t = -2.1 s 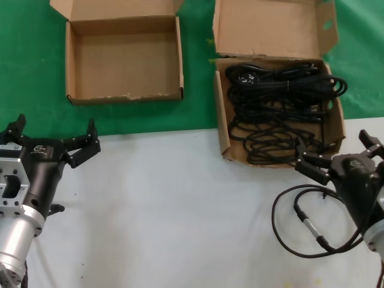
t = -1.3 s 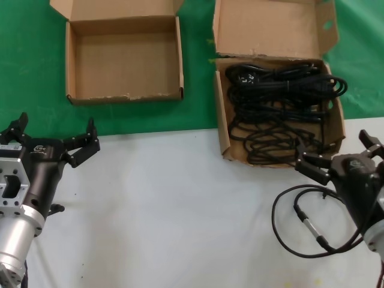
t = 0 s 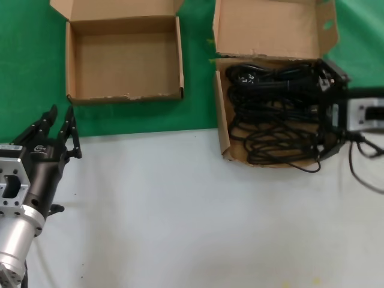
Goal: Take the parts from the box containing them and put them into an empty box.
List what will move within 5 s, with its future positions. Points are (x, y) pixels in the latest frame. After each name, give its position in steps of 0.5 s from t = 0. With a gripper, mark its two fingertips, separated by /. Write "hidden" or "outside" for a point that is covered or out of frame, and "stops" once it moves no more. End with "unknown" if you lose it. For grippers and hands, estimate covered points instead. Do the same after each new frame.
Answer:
bundled black power cable: (287, 86) (287, 86) (287, 86) (286, 81) (286, 77) (240, 15) (158, 0) (131, 32) (128, 43) stops
robot's right gripper: (297, 140)/(297, 76) (301, 114)/(289, 56) (292, 105)/(282, 59) (289, 97)/(284, 72) (286, 82)/(284, 73) (248, 12)/(247, 1) outside (123, 21)/(120, 8) (132, 16)/outside (170, 10)/outside (196, 12)/outside

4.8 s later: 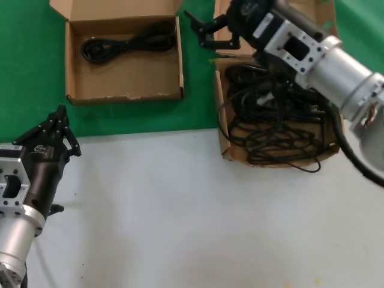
robot's left gripper: (60, 107)/(64, 107) (59, 107)/(65, 107) (52, 108)/(69, 109) (37, 112)/(78, 113) (25, 116)/(84, 118) (18, 120)/(86, 122) stops
robot's right gripper: (190, 11)/outside (198, 18)/outside (215, 41)/outside (235, 66)/(294, 23) (256, 91)/(317, 61) (278, 115)/(339, 96) (297, 136)/(359, 126) stops

